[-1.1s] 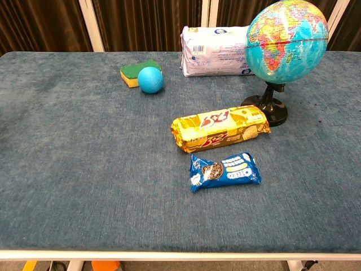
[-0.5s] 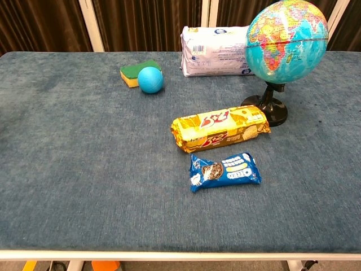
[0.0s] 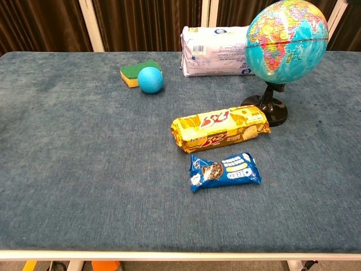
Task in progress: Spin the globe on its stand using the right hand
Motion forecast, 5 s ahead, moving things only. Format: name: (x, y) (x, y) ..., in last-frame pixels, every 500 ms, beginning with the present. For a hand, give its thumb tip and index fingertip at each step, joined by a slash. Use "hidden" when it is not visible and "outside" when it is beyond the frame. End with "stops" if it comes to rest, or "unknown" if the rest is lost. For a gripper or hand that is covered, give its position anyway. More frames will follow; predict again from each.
right black robot hand: (360, 85)/(346, 1) (328, 82)/(301, 7) (338, 80)/(312, 12) (349, 80)/(325, 18) outside (327, 77)/(312, 6) (325, 84)/(300, 17) outside (343, 81)/(320, 9) (347, 88)/(326, 20) outside

